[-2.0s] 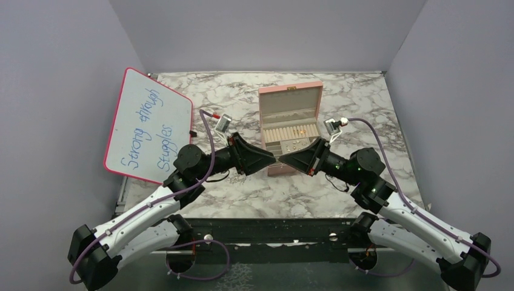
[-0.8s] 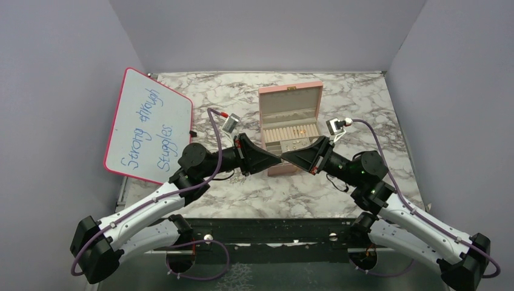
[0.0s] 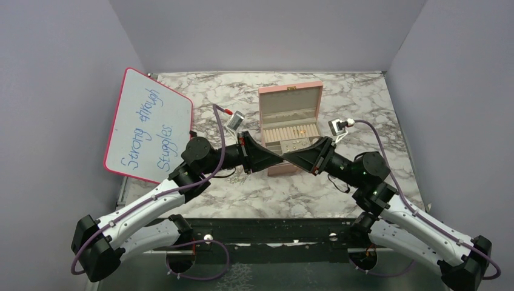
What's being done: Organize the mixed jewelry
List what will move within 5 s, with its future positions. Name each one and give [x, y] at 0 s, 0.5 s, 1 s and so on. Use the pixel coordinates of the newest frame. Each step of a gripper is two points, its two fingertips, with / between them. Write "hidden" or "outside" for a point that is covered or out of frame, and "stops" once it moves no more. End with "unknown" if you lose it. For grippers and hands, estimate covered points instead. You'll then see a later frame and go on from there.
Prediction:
robot's left gripper: [283, 158]/[283, 158] [284, 158]/[284, 158] [284, 160]/[284, 160] [284, 160]/[284, 160] [284, 160]/[284, 160] [284, 160]/[284, 160] [276, 155]/[280, 161] [254, 145]/[268, 148] [255, 148]/[271, 150] [256, 146]/[272, 147] [253, 143]/[269, 145]
robot's right gripper: [284, 154]/[283, 154] [287, 153]/[286, 151] [284, 155]/[284, 153] [283, 153]/[283, 153] [283, 154]/[282, 153] [284, 154]/[284, 154] [291, 149]/[291, 149] [292, 149]/[292, 149] [293, 152]/[293, 152] [291, 140]/[291, 140] [292, 137]/[292, 137]

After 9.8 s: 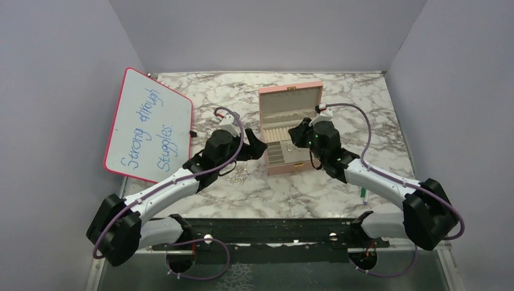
silver chain necklace: [239, 174] [239, 174] [239, 174] [239, 174] [239, 174] [239, 174] [239, 174] [239, 174] [243, 169] [245, 164] [253, 158]
robot's left gripper: [250, 145]/[266, 144] [227, 161]/[238, 157] [233, 168]/[240, 167] [239, 167]/[243, 167] [243, 163]/[248, 163] [246, 159]/[249, 160] [246, 163]/[249, 164] [247, 164]/[247, 164] [251, 155]/[251, 155] [250, 152]/[250, 152] [258, 144]/[258, 144]
robot's right gripper: [290, 130]/[292, 130] [284, 135]/[288, 135] [279, 146]/[283, 146] [280, 149]/[283, 148] [281, 150]/[284, 150] [282, 151]/[286, 152] [283, 152]/[286, 152] [285, 152]/[288, 152] [283, 152]/[287, 152] [272, 149]/[279, 148] [262, 147]/[268, 140]

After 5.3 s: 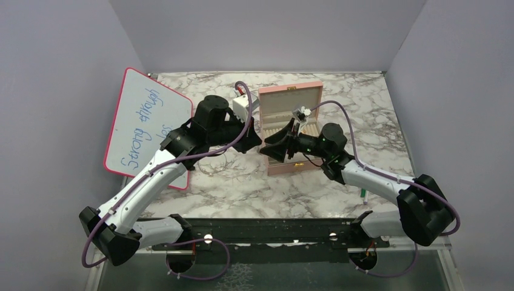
silver chain necklace: [258, 155] [258, 157] [260, 158] [261, 157] [262, 157] [262, 155] [259, 145] [261, 138] [268, 134] [276, 131] [278, 128]
robot's left gripper: [262, 141]/[262, 141] [265, 144]/[265, 144] [266, 144]/[266, 144] [266, 144]/[266, 144] [267, 145]/[267, 145] [267, 145]/[267, 145] [262, 139]/[262, 139] [258, 132]/[258, 132] [260, 126]/[267, 128] [265, 116]/[277, 120] [267, 112]/[277, 115]
robot's right gripper: [261, 149]/[264, 140] [260, 147]/[262, 139] [259, 150]/[261, 143] [261, 152]/[264, 144] [257, 148]/[260, 141] [258, 139]/[259, 138] [272, 126]/[272, 125] [277, 116]/[277, 116] [278, 114]/[278, 114] stops

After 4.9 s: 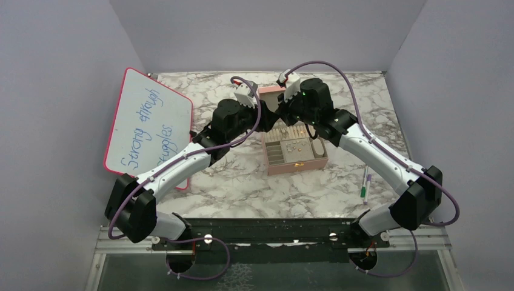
silver chain necklace: [280, 129] [273, 125] [271, 122] [272, 119] [272, 119] [272, 117] stops
robot's left gripper: [267, 111]/[278, 115] [257, 109]/[267, 109] [264, 109]/[271, 110] [271, 107]/[274, 108] [271, 104]/[275, 106] [272, 100]/[276, 101] [274, 96]/[274, 96] [274, 96]/[274, 96] [274, 96]/[274, 96] [271, 97]/[271, 97] [267, 96]/[267, 96]
robot's right gripper: [276, 112]/[276, 112] [273, 106]/[273, 106] [272, 100]/[272, 100] [274, 97]/[274, 97] [274, 96]/[274, 96] [274, 97]/[274, 97] [275, 103]/[279, 100] [274, 106]/[280, 102] [274, 106]/[277, 104] [279, 103]/[279, 103] [281, 93]/[281, 93]

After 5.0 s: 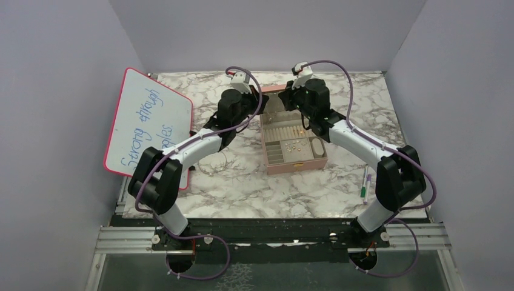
small earring: [290, 149] [287, 147] [285, 146] [282, 144] stops
silver chain necklace: [271, 113] [271, 111] [272, 110] [273, 109] [275, 109] [276, 112] [278, 112] [283, 111] [288, 114] stops
robot's left gripper: [267, 96]/[267, 96] [268, 98]/[268, 98] [269, 91]/[269, 91] [270, 90]/[270, 90] [272, 86]/[272, 86] [271, 88]/[274, 87] [260, 102]/[271, 100] [265, 107]/[278, 107] [271, 112]/[284, 111] stops
robot's right gripper: [281, 93]/[281, 93] [282, 92]/[282, 92] [283, 91]/[283, 91] [285, 90]/[285, 90] [288, 89]/[289, 89] [289, 96]/[296, 98] [295, 111]/[301, 119] [295, 104]/[298, 115] [296, 110]/[298, 118] [294, 116]/[294, 116] [293, 118]/[293, 118]

